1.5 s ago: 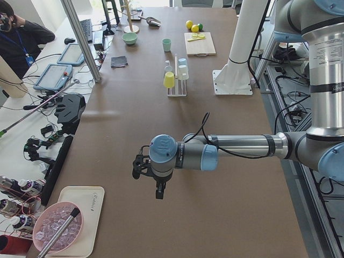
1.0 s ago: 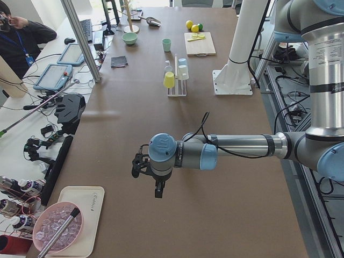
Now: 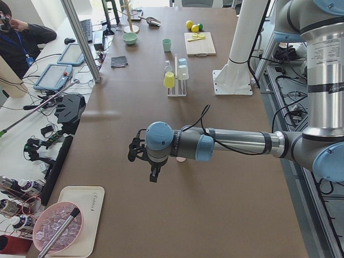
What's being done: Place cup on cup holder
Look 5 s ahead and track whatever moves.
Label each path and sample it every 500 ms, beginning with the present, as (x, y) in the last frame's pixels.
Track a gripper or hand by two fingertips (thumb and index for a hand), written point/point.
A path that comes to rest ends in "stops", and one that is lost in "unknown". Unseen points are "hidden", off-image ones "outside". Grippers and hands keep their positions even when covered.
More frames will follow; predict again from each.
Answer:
hand on the right: (11, 27)/(8, 23) (7, 31)/(5, 29) (3, 34)/(1, 35) (3, 35)/(0, 37) (2, 35)/(0, 37) (2, 36)/(0, 37) (2, 37)/(0, 39) (3, 37)/(1, 39) (5, 37)/(2, 39) (8, 39)/(5, 41) (17, 44)/(15, 47)
robot's left gripper: (155, 176)/(159, 157) (153, 168)/(159, 149) (148, 152)/(157, 136) (142, 143)/(152, 128) (138, 133)/(150, 121) (136, 122)/(149, 112) (135, 114)/(149, 107) (142, 120)/(157, 116) (150, 130)/(165, 127) (154, 127)/(170, 125) (154, 121)/(170, 120)
robot's right gripper: (174, 3)/outside (175, 2)/outside (175, 1)/outside (176, 0)/outside (176, 0)/outside outside outside outside (173, 0)/outside (170, 4)/(169, 0) (166, 11)/(164, 7)

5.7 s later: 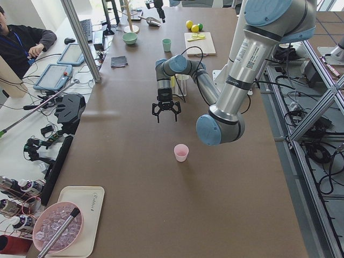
robot's left gripper: (159, 124)/(176, 122) (163, 127)/(179, 127) (167, 140)/(183, 139) (167, 143)/(183, 143) (168, 143)/(184, 142) (174, 143)/(190, 142) (177, 145)/(192, 144) (177, 148)/(192, 147) (177, 151)/(193, 150) (176, 154)/(192, 153) (176, 159)/(192, 158)
robot's right gripper: (165, 23)/(162, 18) (166, 26)/(162, 21) (166, 31)/(162, 26) (159, 37)/(154, 32) (158, 41)/(153, 36) (161, 44)/(155, 39) (165, 46)/(159, 41) (166, 46)/(158, 42) (167, 46)/(159, 42) (168, 46)/(161, 43) (169, 46)/(162, 42)

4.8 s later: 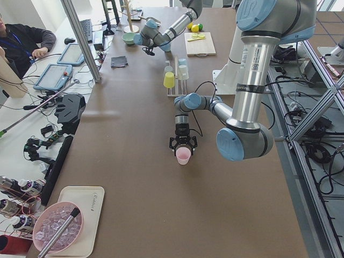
pink cup: (183, 155) (184, 156) (184, 157) (186, 160) (180, 152) (171, 136) (164, 121) (161, 110) (161, 104) (162, 99) (160, 94)
green cup: (167, 45) (167, 45) (167, 45) (167, 45) (167, 45) (167, 45) (163, 44) (156, 41) (148, 38) (140, 34) (140, 36)
hand on the right: (33, 53)/(33, 58) (33, 53)/(33, 58) (33, 53)/(32, 58) (32, 53)/(32, 58) (32, 53)/(32, 58) (32, 53)/(32, 58) (26, 49)/(24, 53) (14, 40)/(11, 44) outside outside (1, 44)/(0, 48)
robot's left gripper: (176, 157)/(192, 156) (176, 162)/(192, 161) (177, 163)/(193, 163) (178, 166)/(192, 165) (175, 159)/(187, 159) (164, 143)/(176, 143) (153, 120)/(164, 122) (151, 111)/(162, 114) (152, 105)/(164, 108) (154, 100)/(165, 102) (151, 96)/(161, 97)
robot's right gripper: (169, 46)/(161, 42) (170, 46)/(163, 43) (171, 46)/(164, 43) (171, 46)/(164, 42) (171, 46)/(165, 43) (171, 46)/(166, 43) (169, 45)/(164, 42) (161, 40)/(155, 38) (152, 42)/(146, 40) (143, 37)/(137, 36) (144, 37)/(137, 36)

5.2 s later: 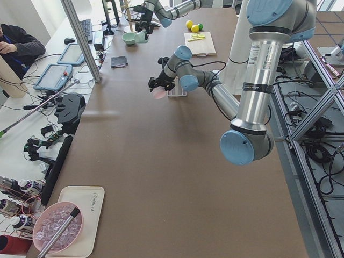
pink cup: (159, 92) (170, 80) (180, 67) (187, 58) (187, 59) (187, 60) (187, 61) (186, 63) (185, 68) (184, 72) (183, 75)
green cup: (141, 37) (147, 42) (152, 46) (157, 50) (160, 54) (162, 55) (164, 57) (166, 59) (166, 61) (166, 64) (166, 65)
hand on the right: (1, 44)/(0, 48) (1, 43)/(0, 47) (1, 42)/(0, 45) (1, 40)/(0, 44) (1, 39)/(0, 43) (1, 39)/(0, 42) (2, 38)/(0, 42) (2, 38)/(0, 41) stops
robot's left gripper: (151, 91)/(161, 93) (159, 71)/(170, 73) (176, 57)/(187, 59) (184, 57)/(194, 59) (183, 60)/(192, 62) (184, 62)/(194, 64) (184, 61)/(193, 63) (182, 62)/(191, 64) (180, 63)/(189, 65) (179, 63)/(188, 65) (177, 63)/(189, 66)
robot's right gripper: (145, 39)/(138, 38) (151, 46)/(143, 44) (158, 50)/(149, 49) (161, 52)/(152, 51) (165, 56)/(156, 55) (168, 59)/(158, 57) (169, 60)/(160, 58) (169, 60)/(161, 59) (171, 59)/(162, 58) (172, 58)/(161, 56) (171, 51)/(159, 49)

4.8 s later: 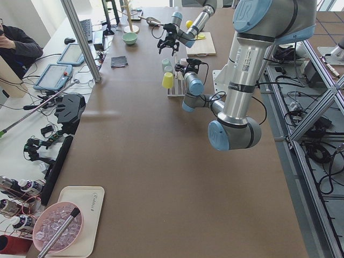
robot's left gripper: (178, 64)/(188, 66) (177, 63)/(190, 65) (175, 61)/(188, 63) (165, 55)/(178, 58) (145, 67)/(158, 69) (139, 96)/(152, 94) (133, 113)/(145, 109) (125, 126)/(134, 115) (125, 149)/(130, 133) (146, 181)/(148, 161) (160, 193)/(161, 172)
robot's right gripper: (171, 55)/(160, 53) (169, 44)/(158, 43) (163, 37)/(154, 35) (163, 26)/(158, 23) (169, 14)/(168, 9) (174, 7)/(175, 2) (177, 2)/outside stops

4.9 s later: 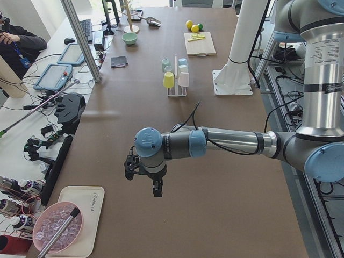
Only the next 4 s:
robot's left gripper: (160, 192)/(160, 171) (166, 197)/(166, 176) (170, 198)/(170, 177) (163, 193)/(164, 173) (160, 194)/(162, 173) stops

